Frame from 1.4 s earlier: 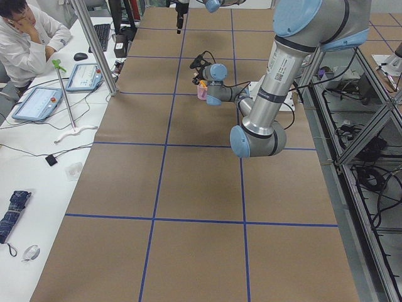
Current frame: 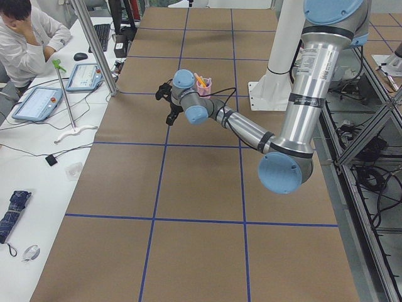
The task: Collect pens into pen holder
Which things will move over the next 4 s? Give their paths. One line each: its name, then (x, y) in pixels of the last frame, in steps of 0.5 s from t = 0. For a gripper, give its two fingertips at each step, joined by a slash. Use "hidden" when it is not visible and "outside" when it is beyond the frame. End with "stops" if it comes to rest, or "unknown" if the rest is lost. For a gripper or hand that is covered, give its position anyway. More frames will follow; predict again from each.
robot's left gripper: (171, 124)/(180, 111) (161, 158)/(170, 141) (156, 209)/(168, 190) (170, 237)/(181, 216) (174, 238)/(184, 217) (173, 237)/(184, 216) (175, 238)/(186, 217) stops
robot's right gripper: (190, 7)/(188, 1) (198, 2)/outside (200, 2)/outside stops

